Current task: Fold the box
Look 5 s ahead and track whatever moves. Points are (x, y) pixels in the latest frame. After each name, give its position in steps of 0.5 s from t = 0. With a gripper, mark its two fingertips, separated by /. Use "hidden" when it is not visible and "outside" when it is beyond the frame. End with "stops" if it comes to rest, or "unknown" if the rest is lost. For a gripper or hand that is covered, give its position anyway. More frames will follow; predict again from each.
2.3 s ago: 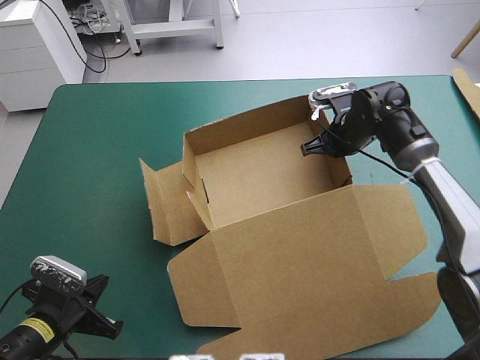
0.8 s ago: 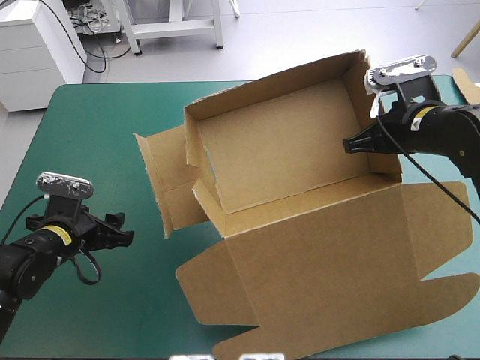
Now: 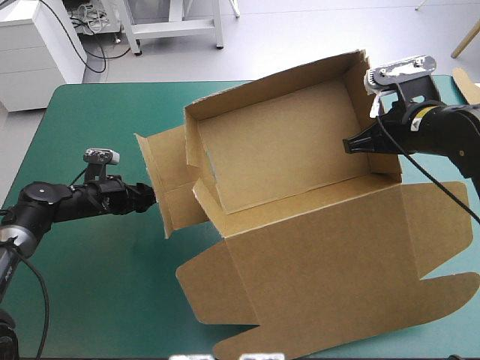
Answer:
brown cardboard box: (313, 209) (313, 209) (306, 212) (300, 216) (292, 218) (283, 218) (279, 218) (270, 224) (256, 234) (250, 241) (245, 247)
left gripper: (167, 193)/(168, 198) (179, 185)/(180, 191) (181, 179)/(182, 184) (183, 172)/(184, 177) (184, 168)/(185, 173) (185, 166)/(186, 171) (184, 160)/(186, 166) (176, 155)/(180, 158) (169, 156)/(175, 158) (172, 161)/(178, 162) (173, 164)/(179, 165)
right gripper: (374, 128)/(381, 127) (373, 128)/(380, 127) (357, 128)/(363, 126) (340, 128)/(346, 126) (324, 127)/(330, 126) (307, 127)/(313, 125) (300, 127)/(306, 125) (304, 136)/(310, 135) (302, 147)/(308, 147) (296, 154)/(302, 153) (293, 158)/(299, 157)

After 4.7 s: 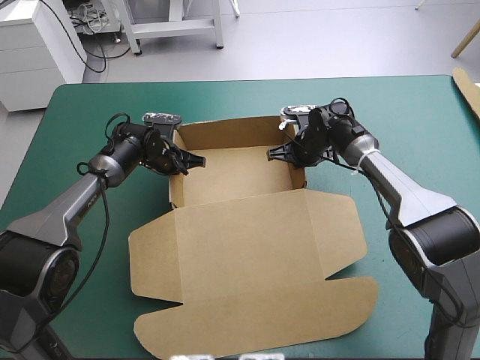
brown cardboard box: (248, 245) (246, 247) (251, 247) (251, 246) (251, 246) (251, 245) (251, 245) (251, 245) (260, 242) (324, 227) (416, 209)
left gripper: (173, 163)/(179, 164) (172, 165)/(185, 166) (167, 166)/(211, 169) (155, 139)/(189, 141) (143, 113)/(168, 114) (130, 126)/(147, 127) (115, 195)/(125, 197) (101, 255)/(107, 257) (96, 274)/(102, 276) stops
right gripper: (293, 157)/(299, 156) (292, 158)/(302, 156) (288, 154)/(319, 147) (296, 142)/(326, 138) (305, 129)/(333, 128) (306, 128)/(333, 128) (297, 144)/(324, 141) (291, 158)/(313, 153) (302, 159)/(309, 157) (364, 154)/(370, 152) (477, 160)/(478, 160)

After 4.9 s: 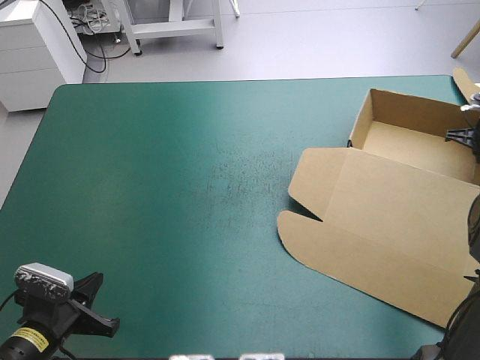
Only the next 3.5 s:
brown cardboard box: (411, 209) (430, 212) stops
right gripper: (477, 160)/(478, 160) outside outside outside (451, 123)/(472, 127) (425, 194)/(448, 193) (417, 244)/(452, 241) (413, 262)/(452, 258)

